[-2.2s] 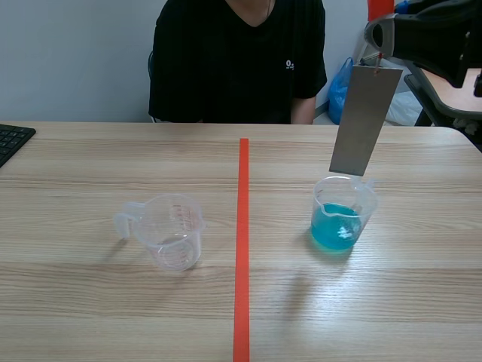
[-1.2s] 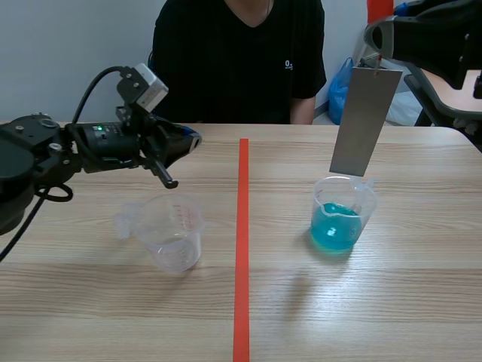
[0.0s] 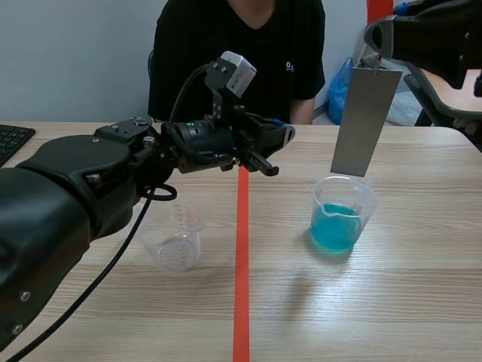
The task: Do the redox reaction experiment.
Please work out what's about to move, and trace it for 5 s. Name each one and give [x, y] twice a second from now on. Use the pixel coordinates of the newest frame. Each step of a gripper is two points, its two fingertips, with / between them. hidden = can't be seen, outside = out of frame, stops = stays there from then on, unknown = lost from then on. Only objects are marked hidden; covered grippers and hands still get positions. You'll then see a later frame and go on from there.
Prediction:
robot's left gripper: [288, 128]/[288, 128] [291, 124]/[291, 124] [290, 116]/[290, 116] [290, 113]/[290, 113] [290, 113]/[290, 113] [311, 130]/[311, 130] [304, 138]/[304, 138] [269, 137]/[269, 137] [224, 131]/[224, 131] [70, 135]/[70, 135] outside

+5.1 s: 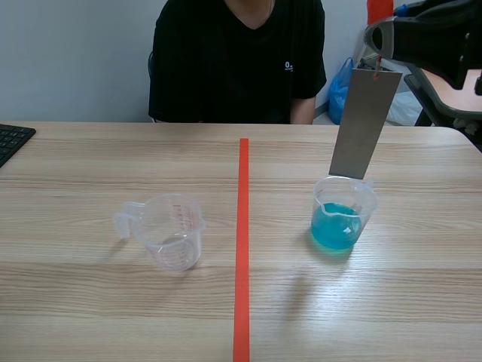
metal plate with red tab: [365, 108] [361, 107] [339, 97] [281, 91] [196, 111] [170, 120] [145, 130] [152, 153] [165, 179] [165, 195] [150, 222]
robot's right gripper: [374, 36]/[375, 35] [374, 33]/[375, 32] [351, 21]/[352, 20] [289, 1]/[290, 0] [177, 34]/[179, 34] [109, 59]/[111, 58] [111, 66]/[112, 65] [121, 89]/[122, 88] [142, 135]/[143, 134] [143, 159]/[144, 158] [115, 193]/[148, 144]

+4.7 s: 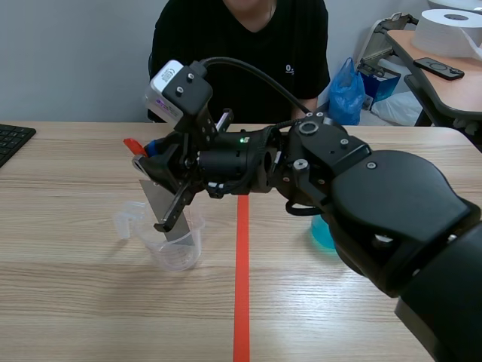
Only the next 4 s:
metal plate with red tab: [162, 200] [142, 237] stops
robot's right gripper: [139, 163]/[143, 158] [93, 224]/[131, 159] [98, 268]/[138, 180] [229, 284]/[272, 183] [301, 325]/[347, 228] [350, 298]/[399, 214] [383, 236]/[438, 169] [389, 230]/[444, 163] [389, 230]/[444, 163]

